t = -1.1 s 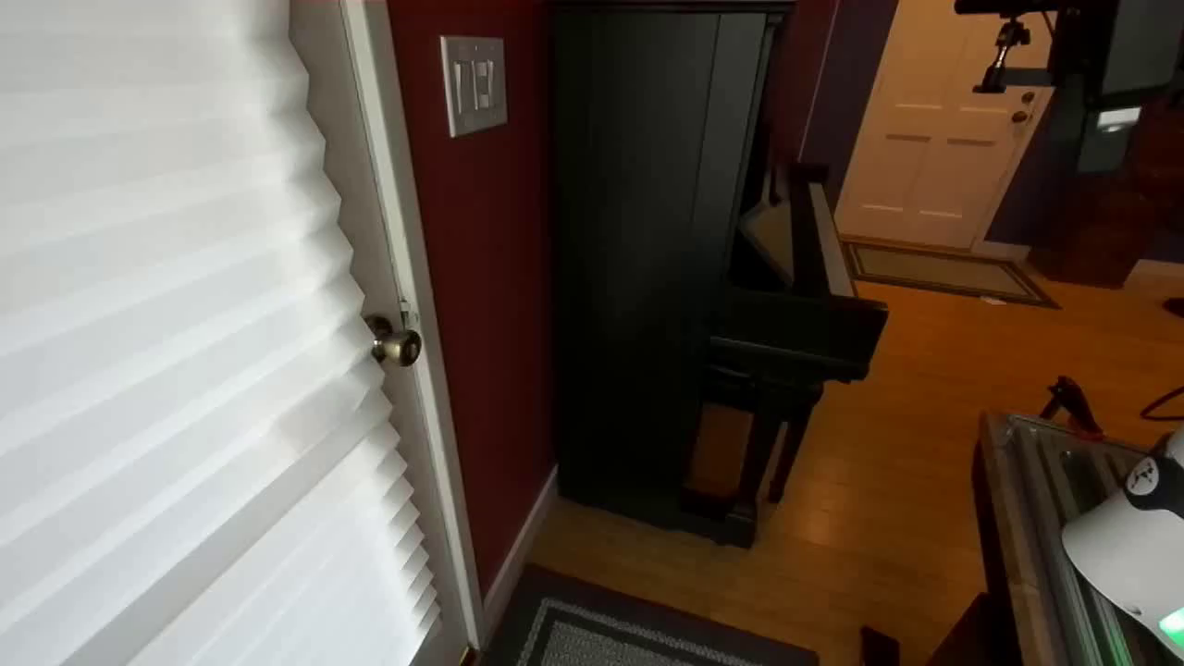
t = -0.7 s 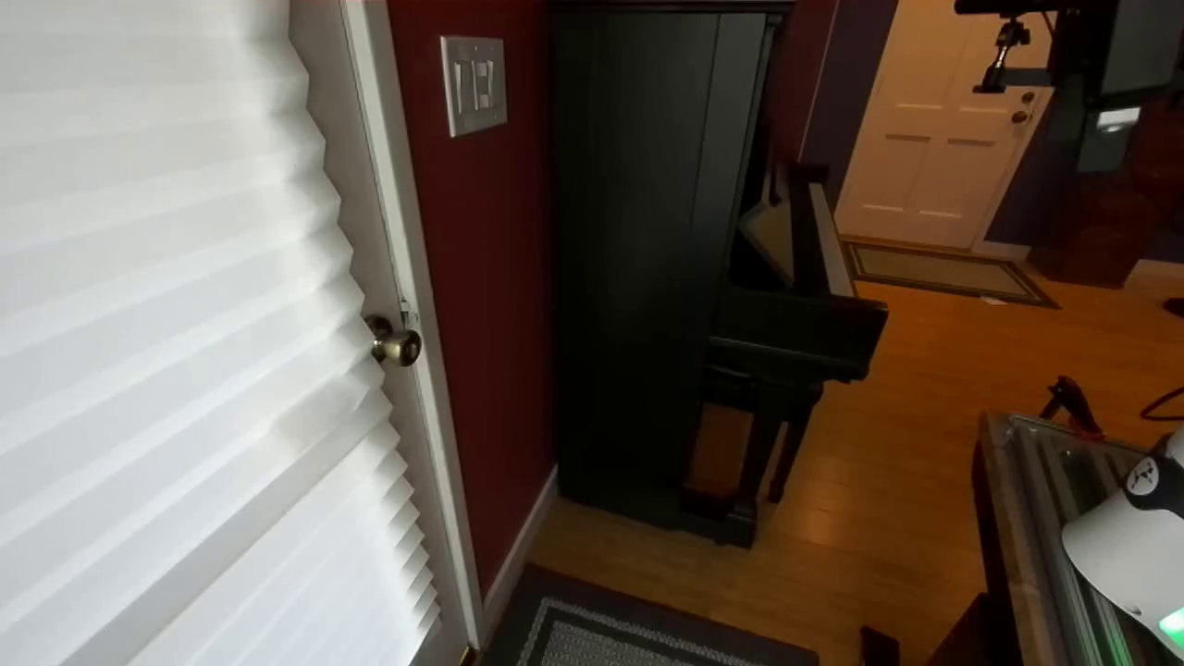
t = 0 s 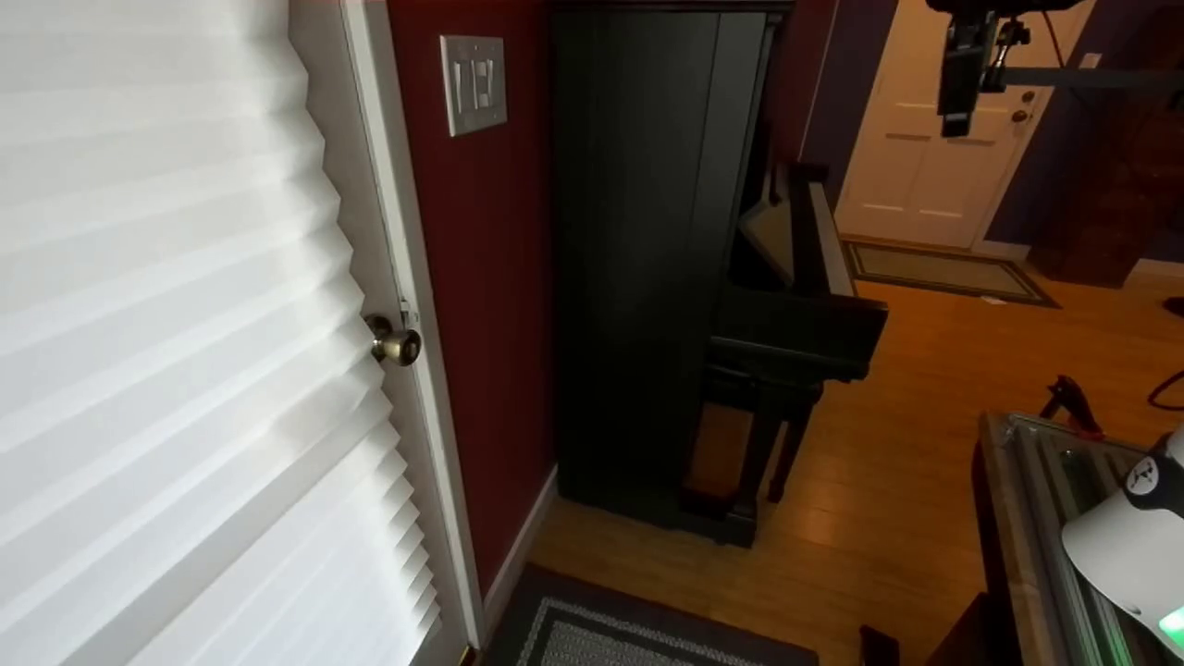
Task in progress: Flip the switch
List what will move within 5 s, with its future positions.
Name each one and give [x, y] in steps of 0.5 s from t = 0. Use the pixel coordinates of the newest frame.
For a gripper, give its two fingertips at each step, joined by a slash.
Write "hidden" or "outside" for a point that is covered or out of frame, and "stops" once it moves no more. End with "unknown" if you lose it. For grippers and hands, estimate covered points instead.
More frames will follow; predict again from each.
gripper: [969, 78]/[955, 134] [825, 48]/[805, 103] [736, 42]/[705, 86] [721, 45]/[687, 85] [694, 37]/[661, 76] [633, 43]/[605, 77] [581, 55]/[565, 69] [542, 63]/[541, 63] [521, 69]/[521, 69] [507, 69]/[506, 69] [499, 73]/[499, 73]

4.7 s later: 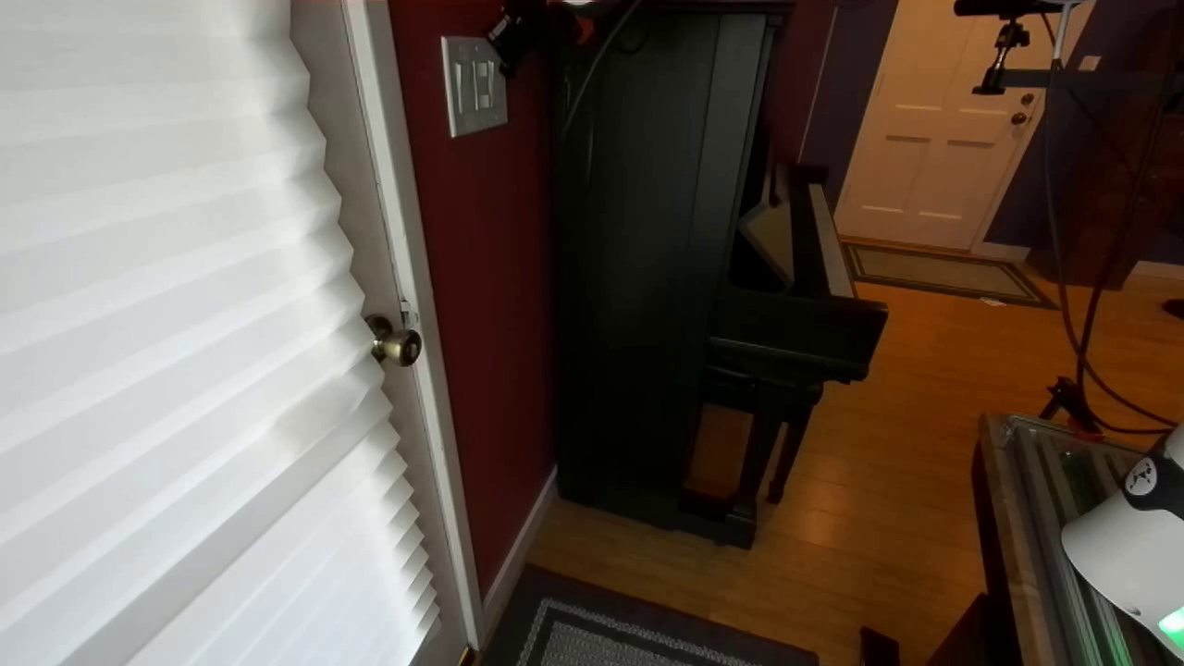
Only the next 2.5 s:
gripper: [504, 72]/[503, 72] [499, 73]/[499, 73] [495, 70]/[489, 72] [528, 19]/[497, 21] [604, 17]/[561, 20] [717, 58]/[686, 68]

